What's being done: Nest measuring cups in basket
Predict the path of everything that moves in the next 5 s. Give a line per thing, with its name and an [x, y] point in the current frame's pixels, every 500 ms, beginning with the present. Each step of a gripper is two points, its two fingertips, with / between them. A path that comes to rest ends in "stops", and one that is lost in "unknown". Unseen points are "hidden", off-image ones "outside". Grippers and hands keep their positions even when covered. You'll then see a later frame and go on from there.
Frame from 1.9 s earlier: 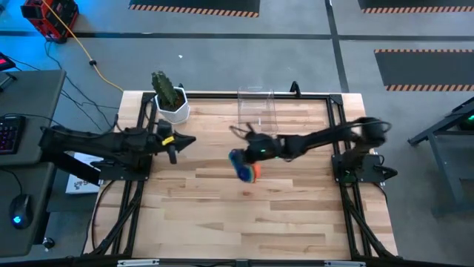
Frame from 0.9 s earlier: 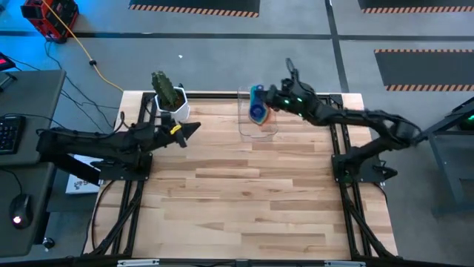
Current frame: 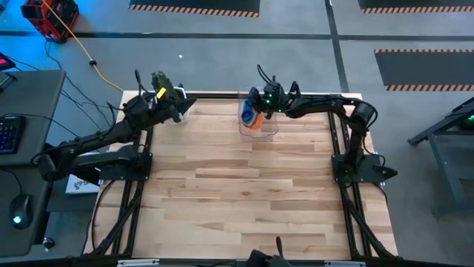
nested colorful measuring cups: [251, 115] [255, 116] [256, 116] [258, 116] [259, 116] [262, 117] [264, 119] stops
clear plastic basket: [258, 113] [262, 113] [264, 113] [265, 113] [267, 113] [270, 115] [271, 115] stops
robot's right gripper: [245, 102]/[247, 104] [250, 104]/[252, 107] [252, 103]/[255, 106] [254, 101]/[257, 106] [255, 102]/[259, 106] [257, 103]/[262, 108] [257, 104]/[266, 111] [262, 101]/[271, 109] [263, 95]/[272, 102] [253, 93]/[259, 93] [251, 93]/[258, 93]

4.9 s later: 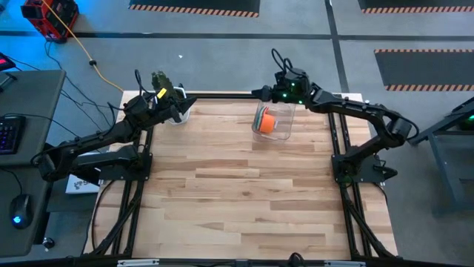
robot's left gripper: [196, 98]/[196, 98] [196, 97]/[196, 97] [211, 108]/[211, 108] [235, 119]/[235, 119] [238, 124]/[238, 124] [245, 132]/[245, 132] [250, 127]/[250, 127] stops
robot's right gripper: [251, 92]/[259, 92] [253, 94]/[255, 94] [255, 104]/[255, 104] [281, 117]/[281, 117] [267, 110]/[267, 110] [269, 114]/[269, 114] [277, 124]/[277, 124] [273, 127]/[273, 127] [276, 123]/[276, 123] [255, 115]/[255, 115] [255, 115]/[255, 115]

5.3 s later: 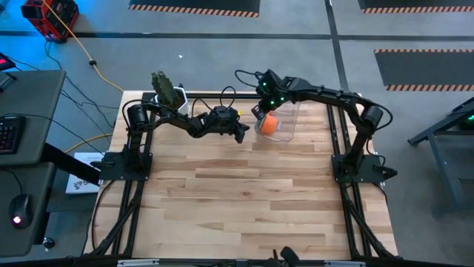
clear plastic basket: [278, 117] [278, 118] [278, 118] [277, 118] [276, 118] [273, 118] [270, 119] [269, 122] [271, 125] stops
robot's left gripper: [249, 128]/[249, 128] [249, 128]/[249, 128] [249, 128]/[249, 128] [249, 128]/[249, 128] [250, 126]/[250, 126] [251, 124]/[251, 124] [251, 124]/[251, 124] [254, 139]/[254, 139] [252, 136]/[252, 136] [238, 108]/[238, 108] [217, 101]/[217, 101]
robot's right gripper: [258, 110]/[258, 110] [261, 117]/[261, 117] [262, 118]/[262, 118] [263, 116]/[263, 116] [282, 128]/[282, 128] [274, 128]/[274, 128] [266, 135]/[266, 135] [264, 143]/[264, 143] [263, 139]/[263, 139] [267, 110]/[267, 110] [269, 119]/[271, 118]

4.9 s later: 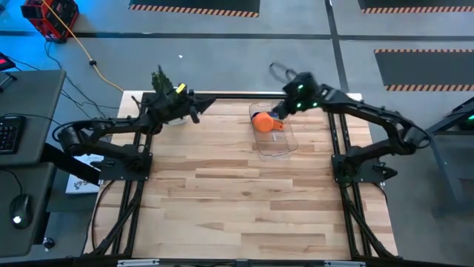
nested colorful measuring cups: [267, 122] [264, 114] [265, 108] stops
clear plastic basket: [273, 130] [271, 125] [270, 116] stops
robot's left gripper: [216, 98]/[216, 98] [220, 105]/[220, 105] [219, 105]/[219, 105] [219, 104]/[219, 104] [219, 108]/[219, 108] [196, 132]/[196, 132] [189, 137]/[189, 137] [189, 137]/[189, 137] [189, 142]/[189, 142] stops
robot's right gripper: [271, 108]/[272, 108] [264, 123]/[265, 123] [269, 101]/[269, 101] [299, 98]/[299, 98] [293, 95]/[293, 95] [288, 102]/[288, 102] [287, 114]/[287, 114] [298, 132]/[298, 132] [294, 150]/[294, 150] stops

